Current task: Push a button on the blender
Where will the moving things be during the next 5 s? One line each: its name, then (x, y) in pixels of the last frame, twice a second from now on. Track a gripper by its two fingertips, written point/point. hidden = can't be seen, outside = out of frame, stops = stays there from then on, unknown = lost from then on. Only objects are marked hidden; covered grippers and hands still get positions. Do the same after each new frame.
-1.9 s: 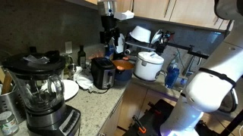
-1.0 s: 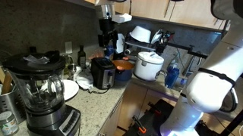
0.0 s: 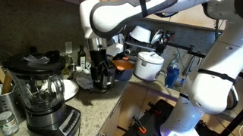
gripper: (106, 76)/(100, 85) (101, 89)/(96, 101) (94, 100)/(89, 112) (89, 105)/(85, 119) (85, 106)/(81, 121) (82, 111)/(80, 117) (80, 114)/(80, 114) (79, 114)/(79, 114) (79, 114)/(79, 115) (78, 115)/(78, 116) (77, 116)/(77, 116)

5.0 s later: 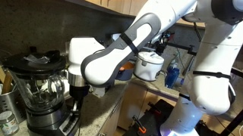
gripper: (77, 116)/(77, 116) (77, 116)/(77, 116) (77, 116)/(77, 117) (77, 116)/(77, 117) (77, 116)/(77, 117) (77, 116)/(77, 117) (76, 116)/(76, 116) (79, 113)/(79, 114) (87, 107)/(87, 108) (92, 94)/(92, 94) (97, 83)/(97, 83)

